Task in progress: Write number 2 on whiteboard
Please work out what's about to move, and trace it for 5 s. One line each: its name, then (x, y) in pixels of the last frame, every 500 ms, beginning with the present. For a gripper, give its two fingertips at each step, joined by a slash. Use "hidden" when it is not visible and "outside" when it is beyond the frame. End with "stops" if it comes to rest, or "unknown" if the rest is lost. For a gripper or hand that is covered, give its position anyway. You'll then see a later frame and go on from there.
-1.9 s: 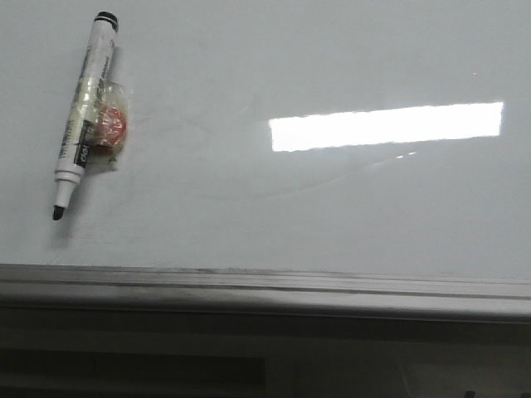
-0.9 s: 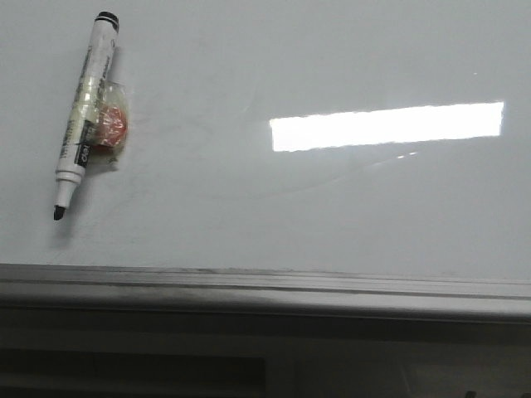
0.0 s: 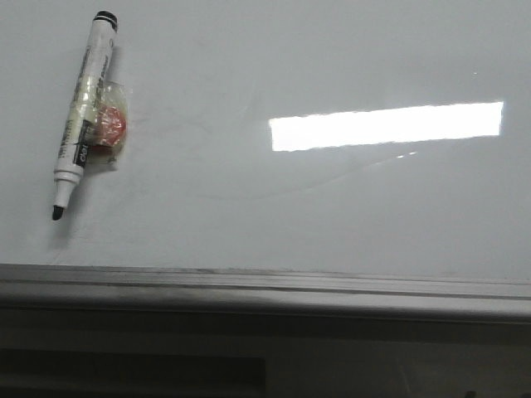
white marker with taped red magnet: (91, 115) (91, 115) (91, 115) (92, 115) (93, 114) (96, 108) (107, 86) (125, 78) (135, 77) (132, 81) (134, 57)
left gripper: outside outside outside (27, 62)/(7, 99) (77, 124)/(42, 136) (115, 170)/(71, 162) (109, 155)/(73, 141) (113, 162)/(83, 123) (118, 170)/(90, 114) (109, 175)/(84, 112) (88, 163)/(72, 80)
right gripper: outside outside outside outside outside outside outside outside (216, 6)/(256, 0) (130, 3)/(170, 0) (129, 0)/(170, 0)

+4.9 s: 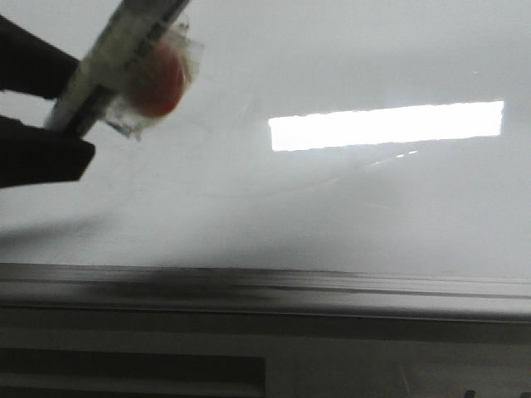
white marker with taped red magnet: (122, 62) (183, 34) (243, 6) (244, 49) (268, 111) (363, 53) (261, 43) (171, 41) (133, 21) (116, 59) (100, 96)
left gripper: (88, 163)/(72, 80) outside outside outside outside outside (152, 127)/(137, 70) (170, 146)/(130, 94) (167, 113)/(116, 99) (160, 125)/(111, 130) (154, 136)/(106, 161)
right gripper: (129, 0)/(170, 0) outside outside outside (251, 68)/(286, 58) outside outside outside outside outside outside

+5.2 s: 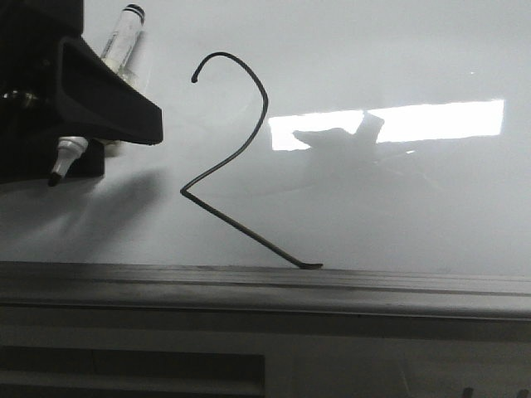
left gripper: (162, 126)/(104, 160) (121, 150)/(56, 177) (1, 17)/(0, 58) outside outside outside outside outside outside outside outside

